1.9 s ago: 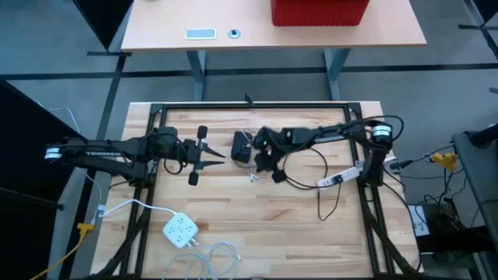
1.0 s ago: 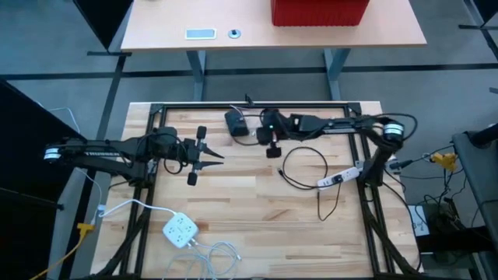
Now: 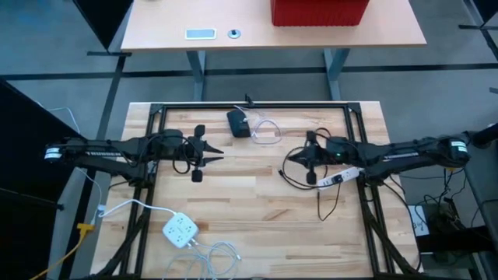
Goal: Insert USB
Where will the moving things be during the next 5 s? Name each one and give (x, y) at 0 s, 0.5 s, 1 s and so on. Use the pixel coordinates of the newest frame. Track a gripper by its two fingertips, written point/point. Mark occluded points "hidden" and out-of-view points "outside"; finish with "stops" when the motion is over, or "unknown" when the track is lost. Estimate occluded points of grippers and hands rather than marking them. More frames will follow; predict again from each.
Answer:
long white power strip: (338, 178) (338, 178) (338, 178) (338, 178) (337, 178) (334, 177) (333, 175) (335, 173) (338, 170) (336, 169) (336, 166)
black USB cable: (311, 180) (311, 180) (311, 180) (311, 180) (310, 177) (307, 171) (307, 168) (308, 165) (309, 161) stops
right gripper: (286, 157)/(286, 159) (308, 150)/(308, 153) (315, 177)/(317, 179) (331, 191)/(334, 194) (333, 178)/(336, 182) (332, 172)/(334, 175) (331, 170)/(333, 174) (329, 170)/(331, 174) (329, 165)/(331, 170) (329, 170)/(331, 174) (327, 171)/(330, 175)

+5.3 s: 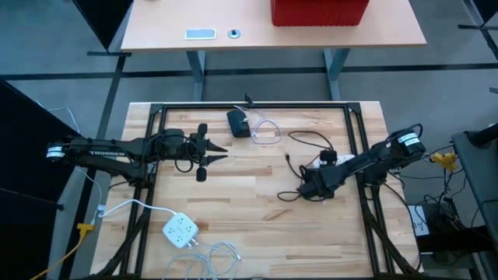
black USB cable: (310, 158) (310, 158) (314, 155) (317, 151) (320, 148) stops
right gripper: (324, 170)/(326, 174) (324, 170)/(326, 173) (321, 165)/(323, 169) (319, 160)/(319, 165) (316, 156)/(316, 160) (315, 159)/(315, 163) (314, 161)/(314, 165) (307, 156)/(307, 159) (308, 153)/(308, 157) (308, 150)/(308, 154) (309, 148)/(309, 152)

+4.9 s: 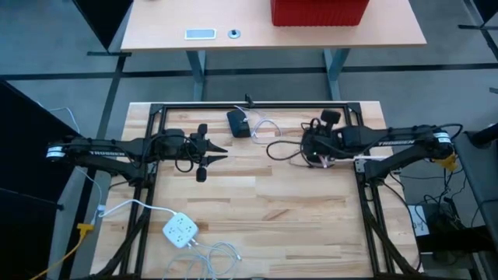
right gripper: (309, 148)/(309, 152) (308, 151)/(309, 155) (307, 152)/(308, 156) (306, 152)/(307, 156) (305, 152)/(305, 156) (308, 141)/(309, 144) (311, 137)/(312, 140) (312, 135)/(313, 138) (312, 133)/(312, 136) (307, 134)/(308, 137) (300, 140)/(301, 143)

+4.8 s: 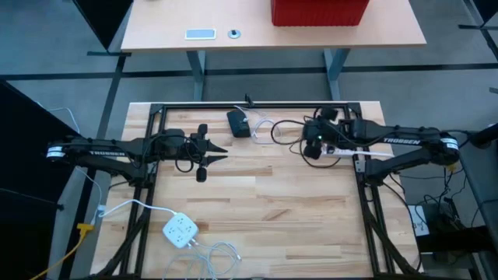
right gripper: (303, 136)/(303, 139) (296, 146)/(297, 150) (293, 147)/(295, 150) (291, 145)/(293, 148) (287, 149)/(289, 152) (281, 151)/(282, 154) (282, 152)/(283, 156) (271, 149)/(272, 152) (261, 146)/(261, 149) (272, 135)/(273, 138) (284, 123)/(285, 126)

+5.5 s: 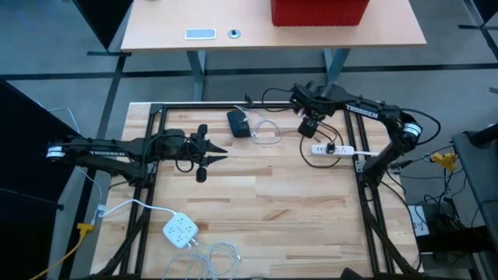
left gripper: (229, 151)/(229, 156) (228, 151)/(228, 157) (228, 152)/(228, 157) (228, 152)/(228, 157) (227, 152)/(227, 157) (227, 152)/(227, 157) (227, 152)/(227, 157) (223, 154)/(223, 159) (219, 156)/(219, 161) (214, 158)/(214, 163) (209, 162)/(208, 168)
right gripper: (296, 111)/(297, 114) (294, 113)/(296, 116) (296, 118)/(297, 121) (307, 131)/(308, 138) (318, 145)/(318, 154) (328, 152)/(329, 156) (314, 162)/(314, 164) (317, 162)/(317, 164) (319, 162)/(319, 164) (321, 162)/(321, 164) (317, 166)/(317, 168)

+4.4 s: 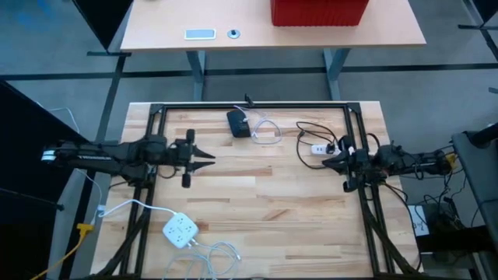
left gripper: (216, 157)/(216, 163) (210, 161)/(209, 167) (205, 166)/(204, 171) (202, 169)/(201, 174) (199, 172)/(199, 177) (198, 170)/(197, 175) (198, 161)/(198, 165) (199, 159)/(199, 161) (199, 166)/(199, 168) stops
right gripper: (321, 162)/(321, 163) (317, 165)/(317, 167) (314, 168)/(314, 171) (315, 170)/(315, 172) (316, 172)/(316, 173) (316, 173)/(316, 174) (316, 173)/(316, 174) (315, 173)/(315, 174) (314, 173)/(314, 175) (314, 172)/(314, 173) (313, 167)/(313, 169)

